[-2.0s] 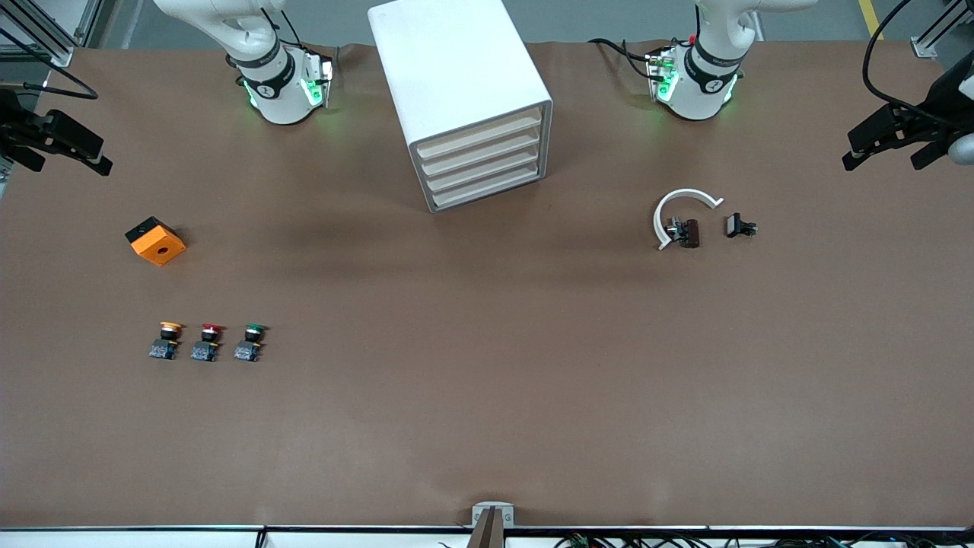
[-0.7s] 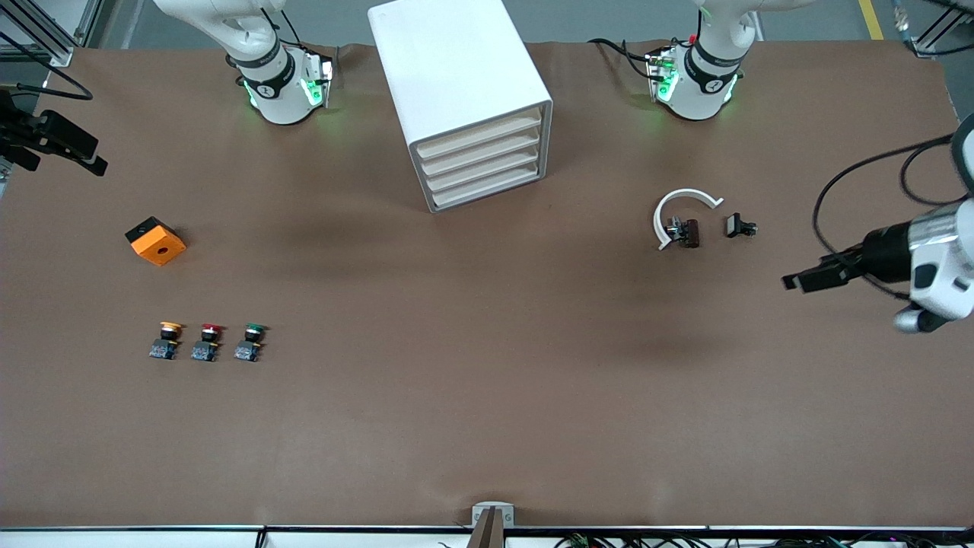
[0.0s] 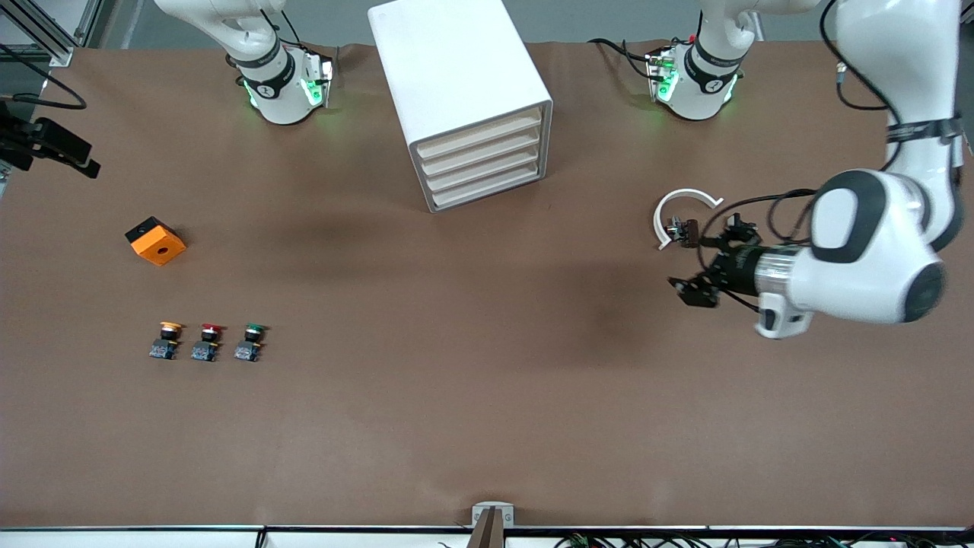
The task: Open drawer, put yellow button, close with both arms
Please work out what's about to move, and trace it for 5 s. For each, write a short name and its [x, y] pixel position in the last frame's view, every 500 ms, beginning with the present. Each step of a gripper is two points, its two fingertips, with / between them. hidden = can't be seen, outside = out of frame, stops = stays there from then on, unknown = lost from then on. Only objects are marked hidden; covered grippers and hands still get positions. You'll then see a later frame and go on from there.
robot's left gripper: [673, 281]/[700, 244] [628, 224]/[656, 185] [595, 202]/[617, 166] [570, 200]/[588, 165] [552, 196]/[561, 174] [532, 187]/[536, 172] [515, 167]/[517, 154] [509, 148]/[510, 136] [503, 125]/[503, 113] [505, 118]/[504, 112] [505, 118]/[505, 115]
robot's right gripper: [31, 161]/[94, 169] [22, 187]/[84, 195] [32, 255]/[89, 264] [65, 315]/[112, 327] [112, 347]/[152, 359] [135, 347]/[174, 355] [124, 341]/[163, 348] [135, 341]/[172, 348] stops

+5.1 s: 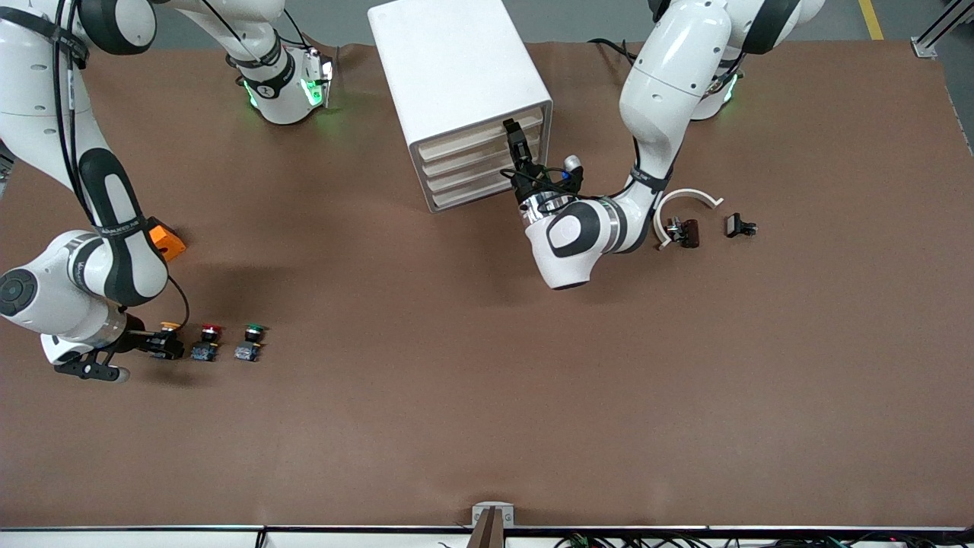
yellow push button: [166, 341] [166, 341] [166, 339] [151, 325] [191, 275] [337, 202] [447, 152] [500, 145] [523, 159] [533, 165] [527, 172]
white drawer: [463, 82] [475, 114] [487, 141] [496, 155] stops
robot's left gripper: [506, 118]/[506, 116] [515, 136]/[515, 134] [529, 164]/[529, 162] [538, 178]/[538, 176] [540, 183]/[540, 181] [548, 197]/[547, 181] [561, 217]/[561, 188] [596, 218]/[603, 173] [605, 226]/[625, 178] [612, 220]/[644, 175] [610, 233]/[645, 194]
robot's right gripper: [141, 346]/[174, 352] [146, 347]/[170, 351] [152, 346]/[168, 348] [138, 333]/[155, 337] [176, 282]/[193, 293] [325, 204]/[340, 220] [441, 151]/[457, 163] [481, 150]/[495, 164] [508, 169]/[521, 183] [515, 167]/[529, 179] [507, 173]/[522, 186]

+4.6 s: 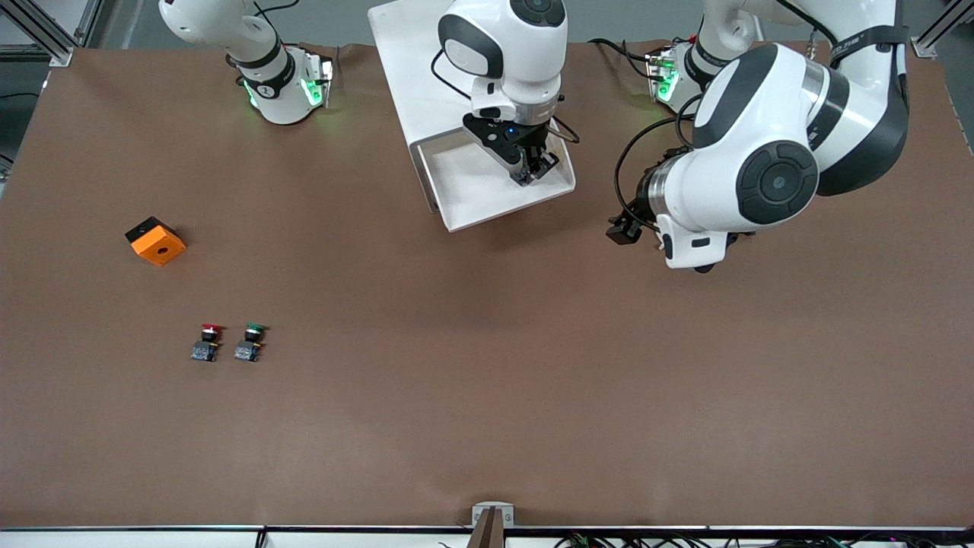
yellow push button: [534, 166] [526, 173] [521, 177] [520, 177] [518, 178] [517, 178] [517, 178] hidden hidden hidden hidden
white drawer: [493, 161] [493, 161] [493, 161] [493, 161] [493, 161] [493, 161] [493, 161] [493, 161] [484, 142] [475, 117] [467, 97]
robot's left gripper: [614, 221]/[646, 176] [610, 234]/[645, 196] [601, 232]/[638, 202] [586, 244]/[622, 216] [567, 254]/[607, 234] [540, 243]/[581, 227] [520, 228]/[562, 214] [503, 221]/[544, 207] [485, 206]/[526, 192] [468, 185]/[508, 172] [454, 169]/[492, 154]
robot's right gripper: [515, 167]/[529, 180] [506, 174]/[520, 187] [497, 177]/[519, 197] [447, 174]/[486, 204] [320, 233]/[369, 255] [158, 248]/[215, 254] [67, 231]/[125, 234] [46, 221]/[109, 225] [44, 210]/[106, 214] [38, 182]/[101, 186] [30, 181]/[94, 186]

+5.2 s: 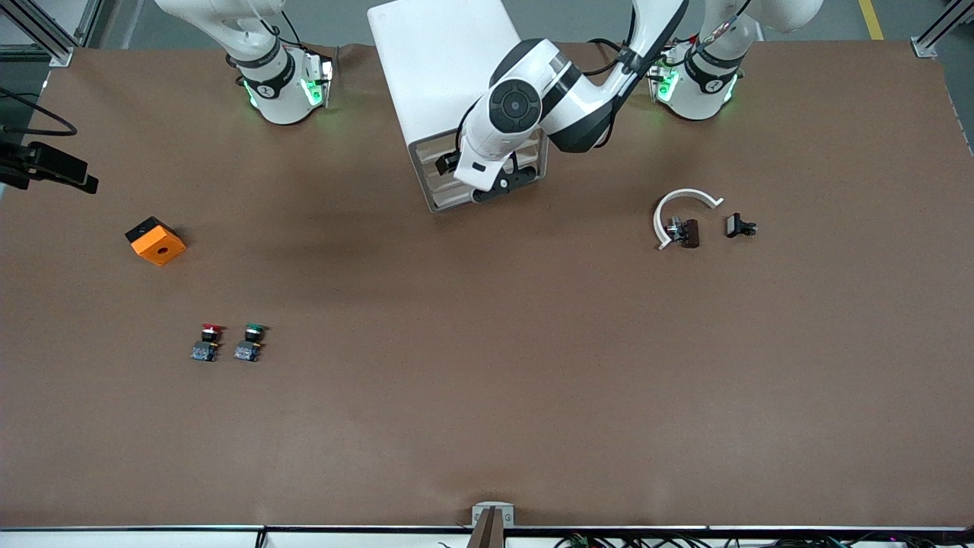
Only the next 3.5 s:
robot's left gripper: [449, 167]/[486, 151] [446, 167]/[484, 150] [459, 199]/[496, 180] [538, 250]/[577, 221] [680, 206]/[730, 189] [820, 197]/[877, 193] [853, 217]/[916, 215] [849, 215]/[913, 213]
robot's right gripper: [28, 179]/[92, 183] [18, 169]/[83, 173] [22, 157]/[86, 161] [25, 151]/[89, 155] [15, 146]/[81, 150] stops

